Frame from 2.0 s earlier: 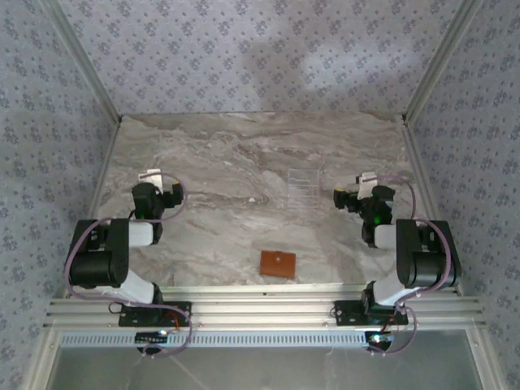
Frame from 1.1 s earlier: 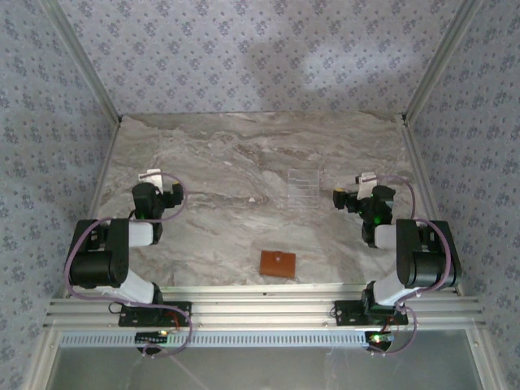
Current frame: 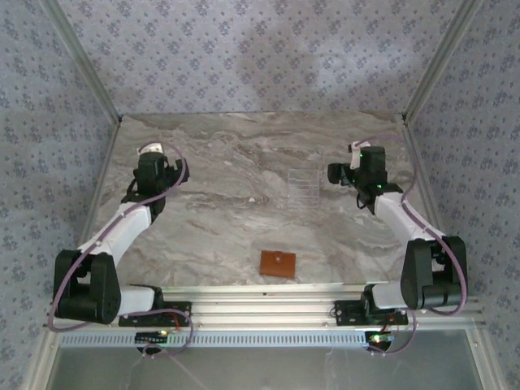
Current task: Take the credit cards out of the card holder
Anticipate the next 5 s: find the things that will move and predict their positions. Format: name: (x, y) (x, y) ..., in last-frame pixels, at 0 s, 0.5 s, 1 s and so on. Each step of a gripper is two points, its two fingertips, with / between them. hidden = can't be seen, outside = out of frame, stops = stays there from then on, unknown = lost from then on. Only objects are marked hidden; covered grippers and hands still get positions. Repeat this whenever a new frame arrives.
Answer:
clear acrylic card stand: (304, 188) (304, 188) (304, 188) (294, 184) (277, 177) (269, 177) stops
robot's left gripper: (150, 170)/(179, 163) (164, 183)/(192, 175) (171, 188)/(198, 178) (171, 189)/(198, 180) (171, 192)/(198, 183) stops
robot's right gripper: (333, 168)/(357, 168) (320, 192)/(331, 192) (316, 195)/(322, 195) (315, 193)/(317, 193) (293, 181)/(295, 181) (283, 182)/(284, 182) (281, 183)/(286, 183) (277, 178)/(290, 177) (268, 241)/(280, 221) (282, 282)/(288, 253) (282, 279)/(288, 253)

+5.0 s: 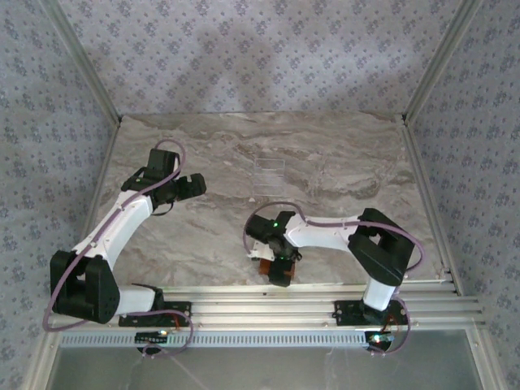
brown leather card holder: (277, 263) (266, 249) (260, 234) (263, 226) (263, 227) (263, 227) (263, 227) (261, 227) (260, 226) (251, 227) (249, 227)
robot's left gripper: (172, 193)/(199, 186) (173, 194)/(199, 186) (175, 194)/(202, 186) (176, 196)/(203, 188) (189, 200)/(215, 193) (214, 207)/(234, 198) (216, 215)/(235, 204) (218, 215)/(235, 203) (223, 216)/(237, 205) (239, 214)/(241, 211) (236, 213)/(238, 211)
robot's right gripper: (282, 279)/(288, 253) (268, 259)/(277, 243) (255, 238)/(274, 231) (254, 231)/(276, 231) (253, 222)/(280, 223) (274, 221)/(290, 210) (273, 231)/(276, 215) (268, 231)/(269, 218) (264, 227)/(264, 222) (254, 227)/(254, 225) (255, 223)/(260, 212)

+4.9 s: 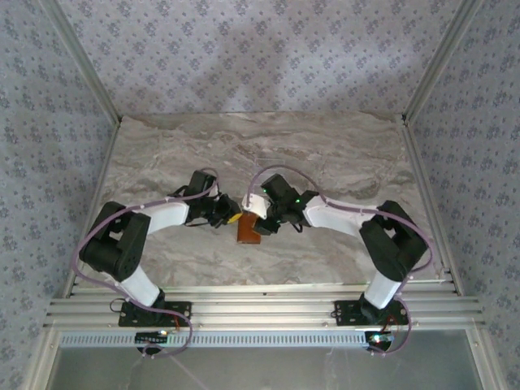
brown leather card holder: (249, 227) (249, 227) (249, 227) (249, 227) (249, 227) (248, 227) (249, 227) (255, 227) (262, 227) stops
black credit card: hidden hidden hidden hidden hidden hidden (253, 224) (259, 226) (265, 227) stops
robot's left gripper: (239, 215)/(241, 213) (218, 208)/(221, 204) (213, 211)/(219, 206) (218, 213)/(225, 208) (229, 211)/(241, 206) (234, 215)/(250, 209) (234, 217)/(250, 211) (229, 220)/(241, 217) (239, 218)/(240, 218) (251, 223)/(254, 222) (239, 226)/(248, 223)
robot's right gripper: (255, 227)/(259, 216) (257, 212)/(270, 209) (250, 221)/(269, 221) (262, 221)/(271, 222) (269, 221)/(270, 221) (261, 215)/(261, 215) (260, 213)/(260, 213) (262, 214)/(263, 214) (283, 223)/(283, 223) (300, 226)/(306, 227) (290, 214)/(308, 216)

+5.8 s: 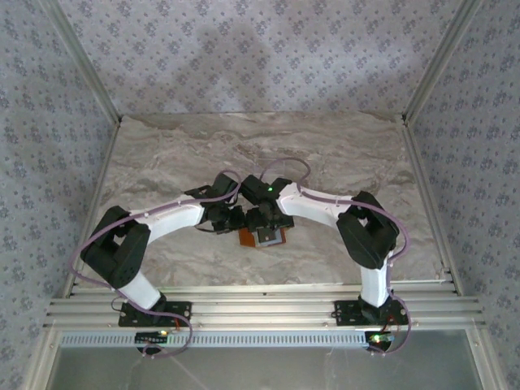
robot's left gripper: (240, 227)/(243, 226) (244, 224)/(246, 223) (235, 226)/(240, 225) (227, 231)/(234, 230) (230, 218)/(238, 218) (252, 217)/(254, 217) (254, 232)/(255, 232) (255, 233)/(255, 233) (253, 224)/(256, 223) (259, 225)/(260, 224) (258, 226)/(260, 225)
robot's right gripper: (257, 227)/(282, 224) (260, 231)/(284, 228) (263, 229)/(283, 228) (261, 228)/(283, 229) (263, 227)/(286, 229) (275, 227)/(291, 230) (274, 225)/(284, 228) (276, 229)/(284, 230) stops

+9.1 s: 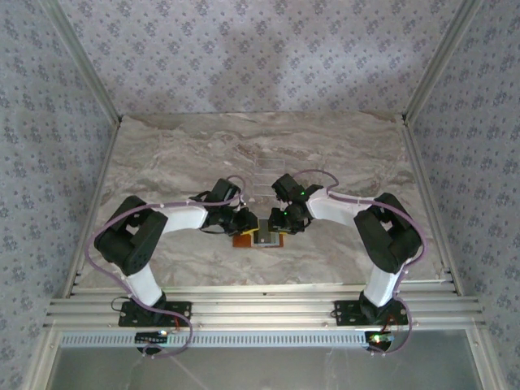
black credit card: (262, 232) (260, 230) (247, 227) (243, 203) (254, 187) (268, 179) (269, 183) (271, 186) stops
robot's left gripper: (254, 229)/(258, 227) (252, 226)/(253, 226) (243, 222)/(244, 222) (238, 201)/(238, 201) (253, 180)/(253, 180) (269, 174)/(269, 174) (269, 181)/(269, 182) (274, 184)/(274, 185) (273, 180)/(273, 186) (273, 178)/(274, 185) (259, 175)/(265, 182)
robot's right gripper: (272, 231)/(280, 232) (272, 231)/(280, 232) (273, 231)/(279, 232) (274, 227)/(282, 228) (290, 207)/(298, 209) (310, 204)/(318, 206) (314, 208)/(321, 211) (314, 210)/(321, 213) (313, 209)/(321, 212) (310, 209)/(317, 211) (285, 213)/(292, 214)

